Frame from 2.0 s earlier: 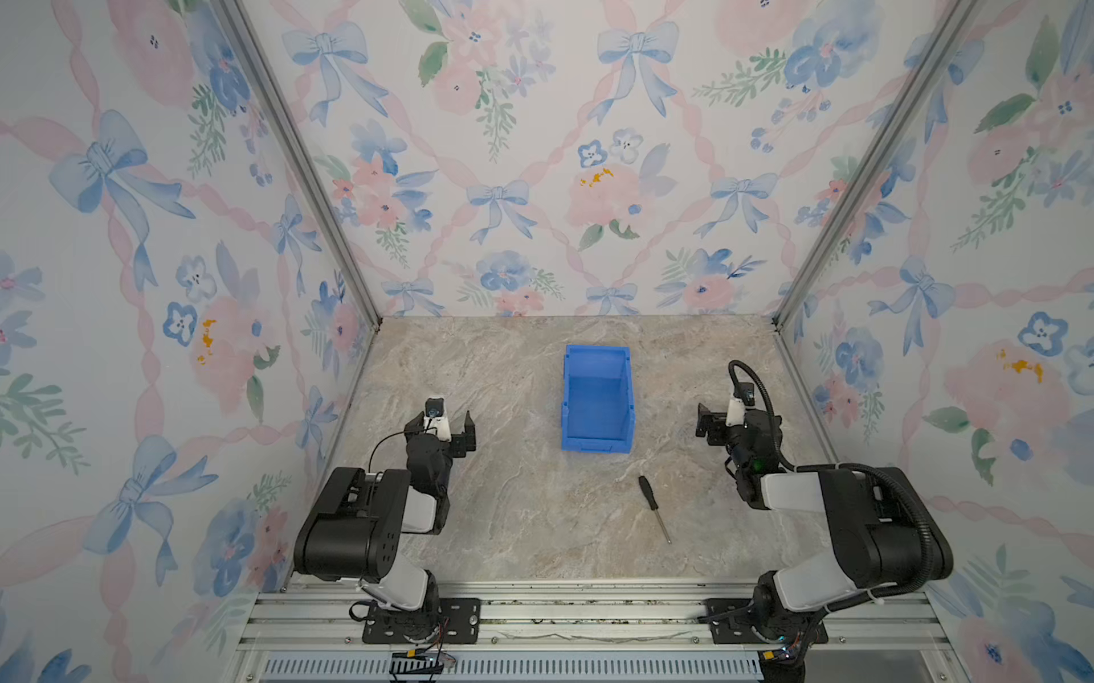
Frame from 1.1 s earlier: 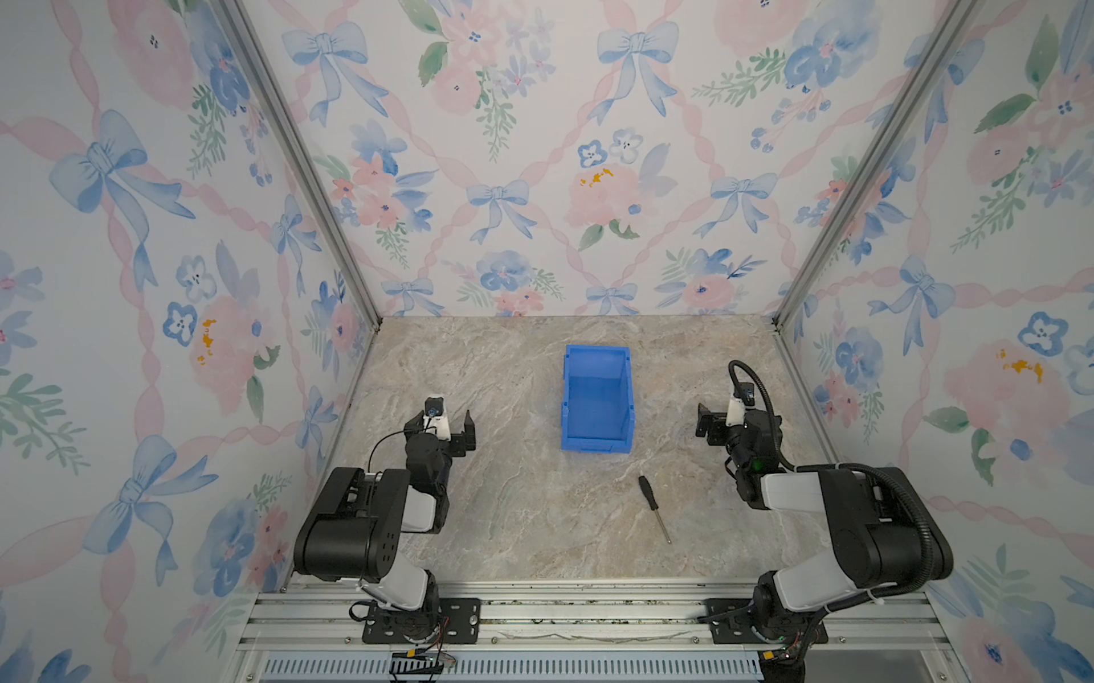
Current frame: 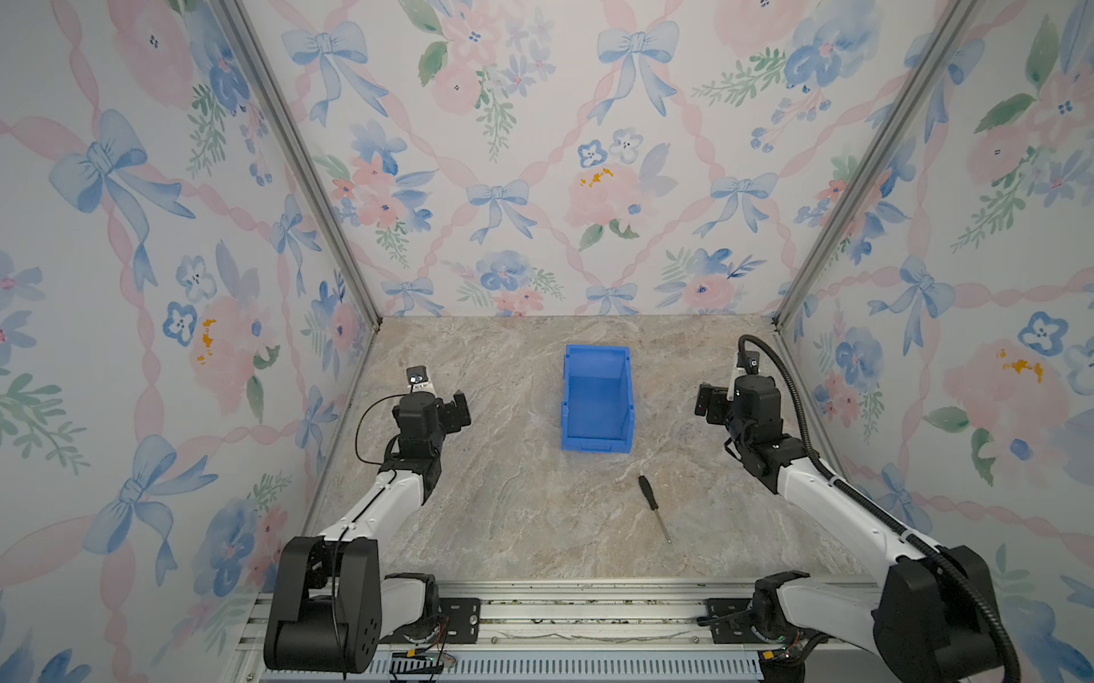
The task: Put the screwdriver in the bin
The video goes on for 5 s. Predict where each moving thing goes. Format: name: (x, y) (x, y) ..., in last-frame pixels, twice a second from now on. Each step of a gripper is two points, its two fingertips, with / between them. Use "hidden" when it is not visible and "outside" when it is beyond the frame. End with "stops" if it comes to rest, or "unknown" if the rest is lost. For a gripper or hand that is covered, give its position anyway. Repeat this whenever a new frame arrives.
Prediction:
black-handled screwdriver: (653, 504) (653, 504) (653, 504) (653, 504) (655, 504) (658, 504) (645, 456) (606, 409) (600, 394) stops
left gripper: (421, 391)/(462, 391) (465, 410)/(491, 418) (499, 421)/(513, 434) (509, 431)/(521, 445) stops
right gripper: (699, 388)/(737, 389) (667, 415)/(692, 412) (647, 472)/(669, 463) (639, 490)/(661, 482) (642, 492)/(659, 487) (647, 492)/(661, 488) (636, 444)/(650, 442) (597, 397)/(612, 397) (591, 382)/(607, 382) stops

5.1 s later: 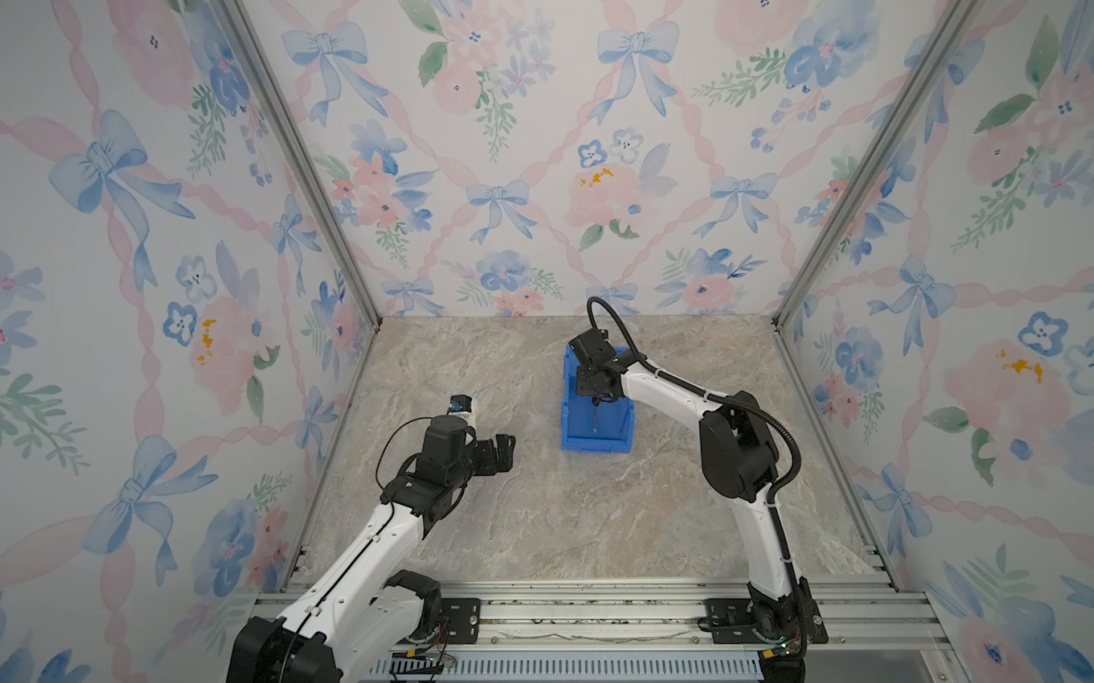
left gripper: (501, 434)/(515, 442) (501, 433)/(515, 440) (501, 431)/(515, 439) (485, 429)/(504, 431) (448, 429)/(483, 430) (412, 435)/(462, 433) (413, 433)/(463, 430) (417, 423)/(466, 420) (422, 415)/(470, 413) stops
right gripper: (590, 389)/(603, 389) (583, 392)/(605, 394) (578, 394)/(607, 397) (573, 385)/(604, 388) (627, 390)/(654, 388) (727, 419)/(758, 417) (716, 421)/(753, 421) (714, 414)/(754, 414) (709, 411)/(752, 411) stops

